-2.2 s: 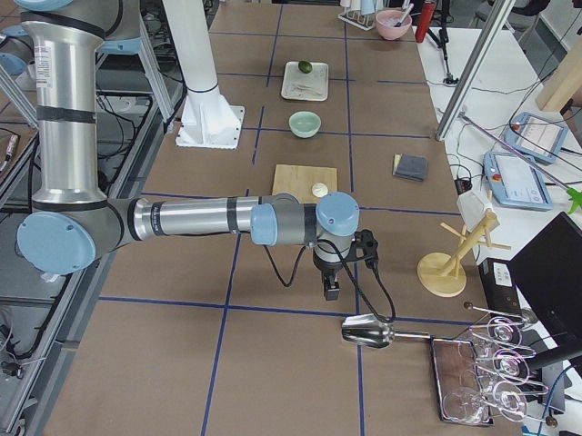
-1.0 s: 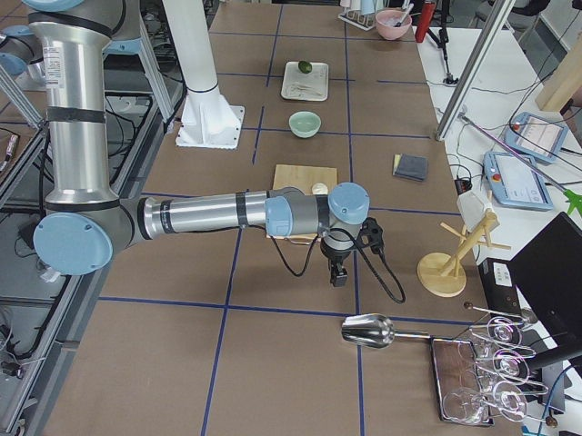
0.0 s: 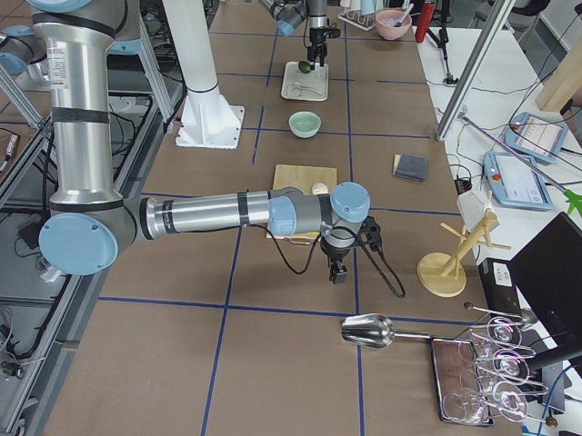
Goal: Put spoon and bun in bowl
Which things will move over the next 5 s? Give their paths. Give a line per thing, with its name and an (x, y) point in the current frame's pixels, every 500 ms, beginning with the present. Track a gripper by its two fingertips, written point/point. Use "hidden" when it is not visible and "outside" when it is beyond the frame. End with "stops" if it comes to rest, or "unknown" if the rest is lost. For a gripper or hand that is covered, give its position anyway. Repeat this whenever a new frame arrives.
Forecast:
white spoon: (306, 88) (306, 88) (307, 88) (308, 87) (311, 95) (315, 107) (315, 113) (313, 121) hidden hidden hidden
left gripper: (312, 69)/(322, 67) (307, 85)/(311, 82) (306, 91)/(309, 87) (308, 91)/(310, 86) (311, 98)/(313, 94) (315, 110)/(317, 105) (317, 108)/(321, 103) (321, 98)/(328, 92) (325, 88)/(333, 80) (328, 79)/(337, 71) (328, 79)/(337, 71)
right gripper: (338, 283)/(338, 279) (337, 286)/(337, 281) (336, 288)/(336, 283) (336, 289)/(336, 285) (337, 289)/(337, 285) (338, 288)/(338, 284) (338, 277)/(338, 272) (338, 252)/(338, 246) (332, 224)/(331, 217) (322, 196)/(322, 188) (320, 197)/(321, 189)

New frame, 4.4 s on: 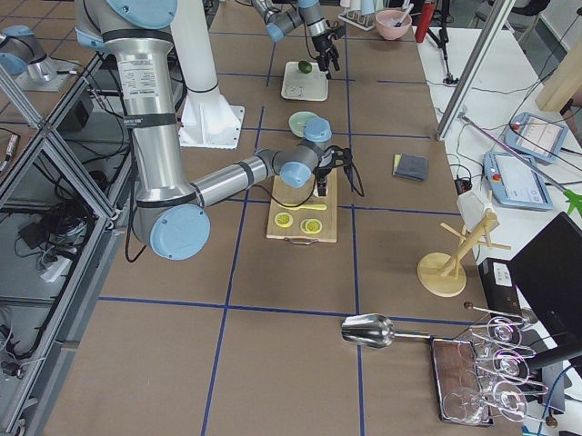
round white bun: (320, 190) (320, 190) (320, 190) (321, 180) (323, 161) (321, 142) (310, 124) (303, 113) hidden hidden hidden
left gripper: (328, 79)/(337, 71) (328, 79)/(337, 71) (328, 79)/(337, 71) (327, 77)/(337, 69) (326, 74)/(335, 66) (325, 71)/(334, 63) (325, 71)/(334, 62) (325, 67)/(334, 59) (325, 61)/(335, 52) (325, 54)/(335, 45) (325, 49)/(336, 40)
right gripper: (322, 196)/(322, 188) (320, 197)/(321, 189) (318, 198)/(320, 189) (318, 188)/(321, 180) (319, 166)/(323, 159) (316, 146)/(321, 140) (304, 128)/(311, 123) (299, 122)/(306, 117) (307, 136)/(312, 130) (314, 150)/(318, 143) (322, 176)/(324, 170)

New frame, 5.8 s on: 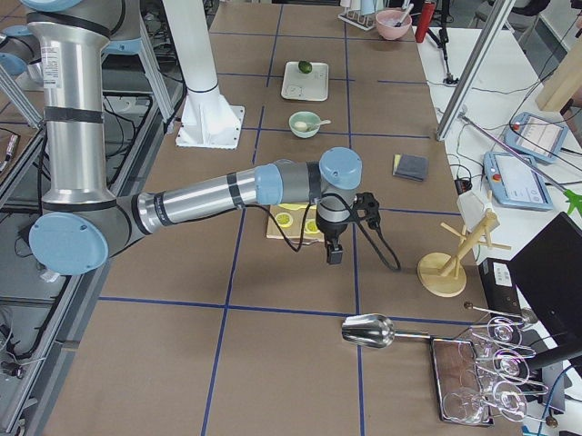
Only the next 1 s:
right gripper: (334, 264)/(335, 259) (323, 277)/(325, 272) (314, 290)/(316, 285)

